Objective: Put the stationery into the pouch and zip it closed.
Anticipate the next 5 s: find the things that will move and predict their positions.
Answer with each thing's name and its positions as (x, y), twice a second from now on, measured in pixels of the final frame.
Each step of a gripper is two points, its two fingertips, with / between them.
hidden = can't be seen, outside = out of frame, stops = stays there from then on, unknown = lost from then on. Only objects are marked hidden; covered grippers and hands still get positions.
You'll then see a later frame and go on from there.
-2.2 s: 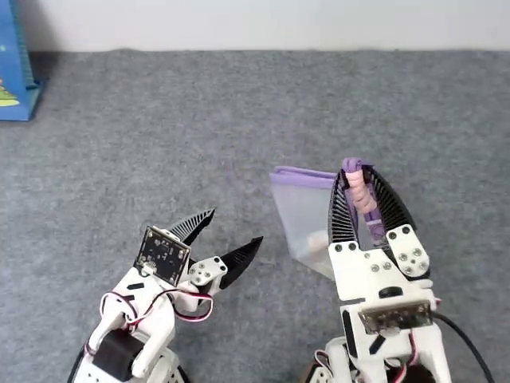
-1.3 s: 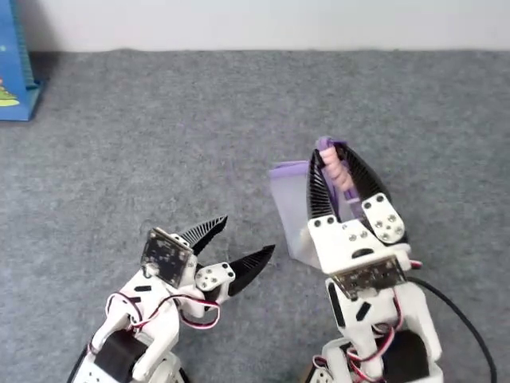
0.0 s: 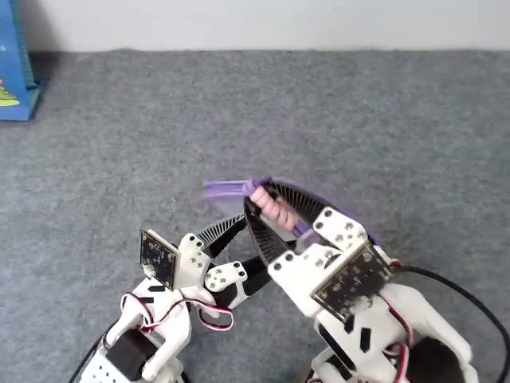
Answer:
clear pouch with purple trim: (290, 227) (308, 251) (314, 263) (301, 273) (296, 276) (299, 241) (279, 231) (272, 228) (264, 226) (262, 227) (256, 231)
left gripper: (249, 212)/(288, 248) (233, 221)/(272, 250) (218, 231)/(261, 281) (235, 230)/(272, 291) (269, 261)/(285, 314) (265, 251)/(269, 263) (251, 248)/(256, 259) (252, 246)/(258, 258) (253, 245)/(260, 257) (259, 233)/(293, 281) (275, 245)/(299, 286)
right gripper: (245, 197)/(262, 181) (264, 241)/(279, 225) (286, 280)/(300, 264) (258, 312)/(269, 292) (257, 333)/(266, 312) (275, 322)/(284, 302) (300, 276)/(314, 259) (305, 260)/(320, 245) (311, 244)/(326, 230) (297, 254)/(312, 239) (289, 265)/(303, 250)

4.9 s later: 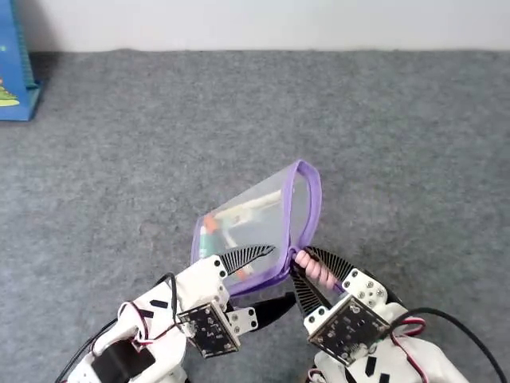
clear pouch with purple trim: (257, 231) (252, 235) (247, 243) (243, 251) (244, 248) (244, 245) (245, 243) (256, 230) (260, 228) (262, 241) (256, 242)
left gripper: (276, 247)/(302, 291) (274, 235)/(286, 265) (263, 241)/(272, 259) (253, 247)/(258, 254) (249, 247)/(255, 253) (246, 246)/(252, 252) (243, 245)/(249, 251) (256, 230)/(262, 237) (260, 220)/(272, 235) (258, 214)/(284, 251) (262, 223)/(275, 239)
right gripper: (291, 262)/(305, 247) (281, 279)/(295, 264) (299, 249)/(314, 235) (317, 219)/(333, 207) (327, 212)/(341, 204) (337, 206)/(348, 201) (347, 199)/(355, 198) (337, 189)/(345, 187) (327, 198)/(335, 196) (327, 215)/(335, 212) (330, 225)/(338, 222)

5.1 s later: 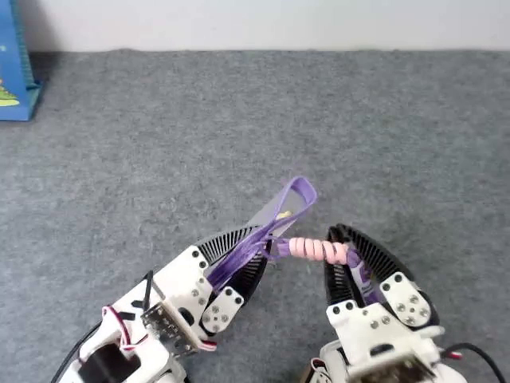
clear pouch with purple trim: (255, 242) (244, 242) (237, 234) (237, 233) (237, 232) (238, 230) (238, 230) (238, 230) (238, 230) (238, 227) (241, 226)
left gripper: (263, 226)/(272, 235) (247, 230)/(257, 238) (234, 219)/(243, 228) (233, 218)/(242, 226) (235, 217)/(243, 225) (237, 215)/(245, 223) (237, 215)/(245, 223) (237, 215)/(245, 223) (237, 215)/(245, 223) (235, 214)/(243, 223) (234, 220)/(242, 228)
right gripper: (331, 227)/(339, 223) (320, 270)/(352, 242) (316, 268)/(353, 233) (327, 260)/(376, 222) (334, 260)/(397, 220) (293, 279)/(333, 230) (262, 293)/(294, 235) (253, 280)/(275, 243) (243, 266)/(256, 251) (274, 227)/(287, 212) (292, 201)/(304, 185)

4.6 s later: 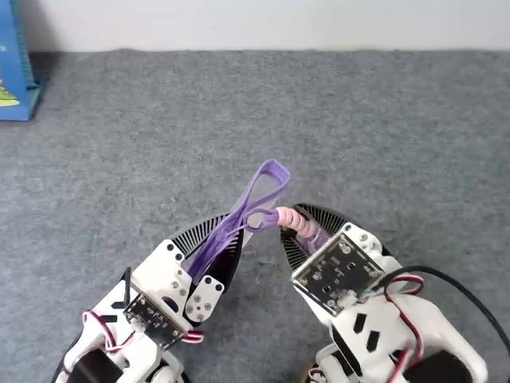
clear pouch with purple trim: (238, 227) (242, 225) (245, 224) (277, 221) (264, 223) (302, 198) (279, 215) (293, 235) (295, 234) (289, 235) (288, 231)
left gripper: (234, 214)/(243, 223) (233, 221)/(242, 229) (233, 229)/(241, 236) (222, 232)/(225, 235) (220, 230)/(224, 234) (222, 230)/(247, 249) (229, 227)/(255, 247) (232, 205)/(259, 221) (228, 234)/(266, 275) (243, 248)/(289, 303) (253, 233)/(292, 272)
right gripper: (280, 219)/(293, 204) (295, 196)/(307, 180) (309, 172)/(320, 156) (357, 144)/(371, 132) (355, 145)/(369, 133) (350, 131)/(364, 116) (333, 168)/(348, 151) (328, 211)/(342, 190) (320, 214)/(333, 194) (314, 215)/(328, 195) (313, 218)/(326, 198)

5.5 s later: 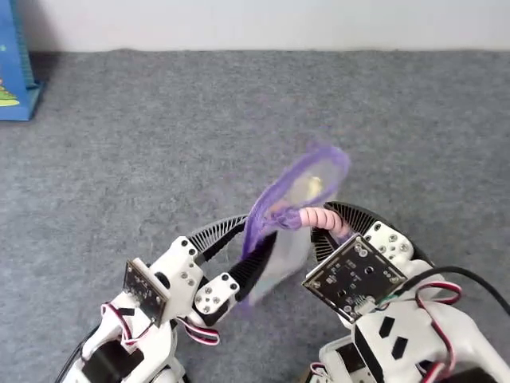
clear pouch with purple trim: (287, 224) (277, 227) (271, 231) stops
left gripper: (253, 215)/(277, 231) (243, 223)/(256, 230) (233, 232)/(246, 239) stops
right gripper: (312, 222)/(324, 203) (333, 196)/(346, 181) (353, 186)/(383, 166) (333, 227)/(377, 192) (297, 259)/(333, 209) (280, 280)/(308, 231) (269, 289)/(286, 250) (253, 279)/(266, 246) (259, 261)/(270, 237) (296, 230)/(307, 213) (328, 196)/(342, 181)

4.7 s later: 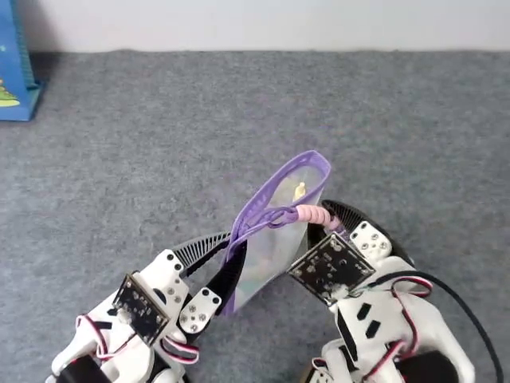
clear pouch with purple trim: (273, 232) (273, 231) (270, 231) (269, 231) (269, 231) (269, 231) (262, 229) stops
left gripper: (235, 232)/(247, 240) (234, 232)/(246, 239) (232, 231)/(245, 239) (232, 231)/(245, 239) (232, 231)/(245, 239) (232, 231)/(245, 239) (226, 226)/(237, 232) stops
right gripper: (310, 218)/(322, 200) (340, 182)/(355, 168) (354, 191)/(367, 180) (347, 226)/(381, 201) (326, 259)/(377, 221) (316, 263)/(355, 223) (300, 265)/(335, 225) (275, 269)/(306, 225) (271, 275)/(300, 238) (271, 277)/(298, 243) (266, 281)/(292, 247)

